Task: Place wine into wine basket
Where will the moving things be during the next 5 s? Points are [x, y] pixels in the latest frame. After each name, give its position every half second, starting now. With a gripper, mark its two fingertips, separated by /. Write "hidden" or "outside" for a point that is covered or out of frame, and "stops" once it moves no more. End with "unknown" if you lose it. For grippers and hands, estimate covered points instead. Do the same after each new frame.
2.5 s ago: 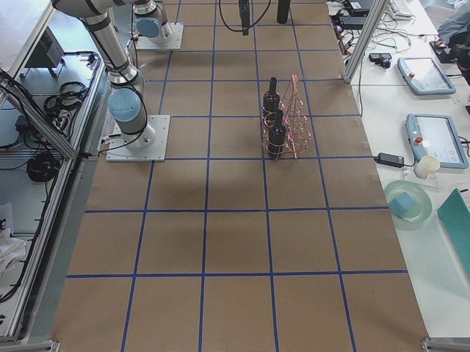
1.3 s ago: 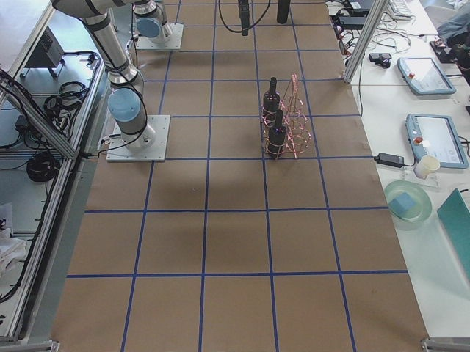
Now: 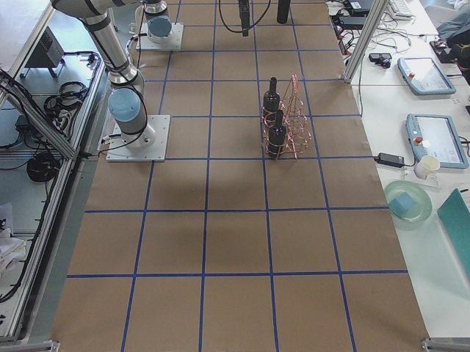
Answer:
dark wine bottle: [283, 4] [283, 4] [283, 4] [283, 4] [283, 4] [283, 4] [283, 4] [283, 3] [281, 6] [277, 16] [273, 26]
robot's left gripper: outside outside outside outside outside outside outside outside outside outside [274, 6]/[276, 9]

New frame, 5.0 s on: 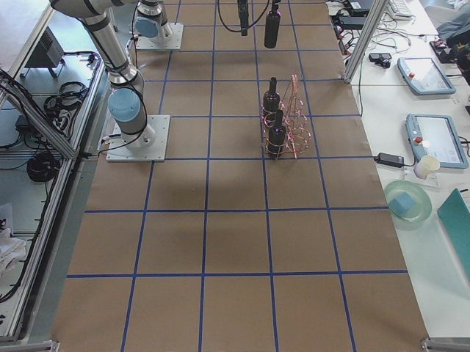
dark wine bottle: [272, 26] [269, 36] [262, 45] [256, 51] [255, 53] [253, 54] stops
robot's left gripper: [274, 7]/[275, 10] [269, 19]/[271, 22] [262, 28]/[264, 31] [257, 35]/[257, 38] [255, 37]/[256, 40] [254, 38]/[255, 41] [254, 38]/[255, 42] [253, 29]/[255, 38] [257, 7]/[261, 14] outside outside
robot's right gripper: [243, 23]/[245, 36] [243, 23]/[245, 37] [243, 23]/[245, 37] [243, 23]/[245, 37] [243, 23]/[245, 36] [243, 23]/[245, 36] [243, 22]/[245, 36] [244, 22]/[245, 36] [242, 28]/[242, 42] [258, 28]/[257, 42] [262, 21]/[259, 34]

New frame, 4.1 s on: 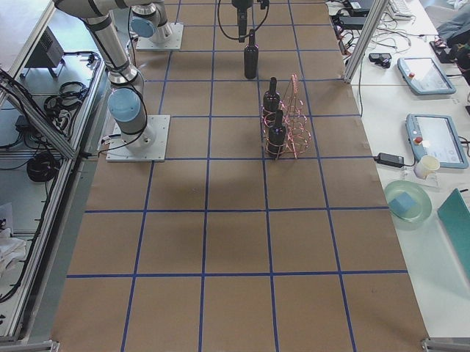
dark wine bottle: [251, 56] [251, 56] [251, 56] [251, 56] [251, 56] [251, 56] [251, 56] [251, 55] [250, 53] [249, 51] [237, 52]
robot's left gripper: [258, 3]/[262, 10] outside outside outside outside stops
robot's right gripper: [242, 29]/[242, 43] [260, 26]/[258, 39] [261, 22]/[259, 35] [257, 31]/[255, 42] [255, 36]/[254, 43] [254, 38]/[254, 42] [254, 34]/[253, 43] [251, 36]/[250, 43] [251, 37]/[250, 42] [249, 31]/[248, 36] [238, 28]/[238, 33]

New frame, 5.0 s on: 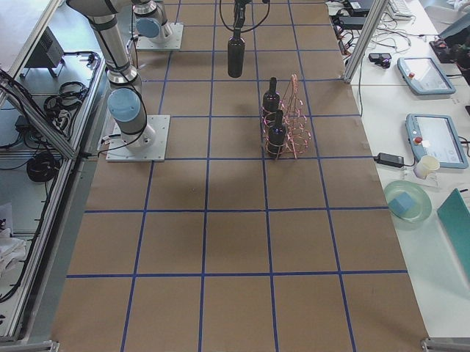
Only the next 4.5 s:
dark wine bottle: [236, 52] [250, 69] [264, 86] [273, 99] [274, 106] [276, 113] [276, 117] stops
robot's right gripper: [237, 29]/[237, 34] [239, 55]/[241, 60] [260, 65]/[262, 70] [272, 76]/[275, 82] [273, 83]/[275, 89] [276, 90]/[279, 96] [277, 92]/[281, 100] [271, 67]/[279, 82] [251, 32]/[254, 46] [248, 26]/[249, 40]

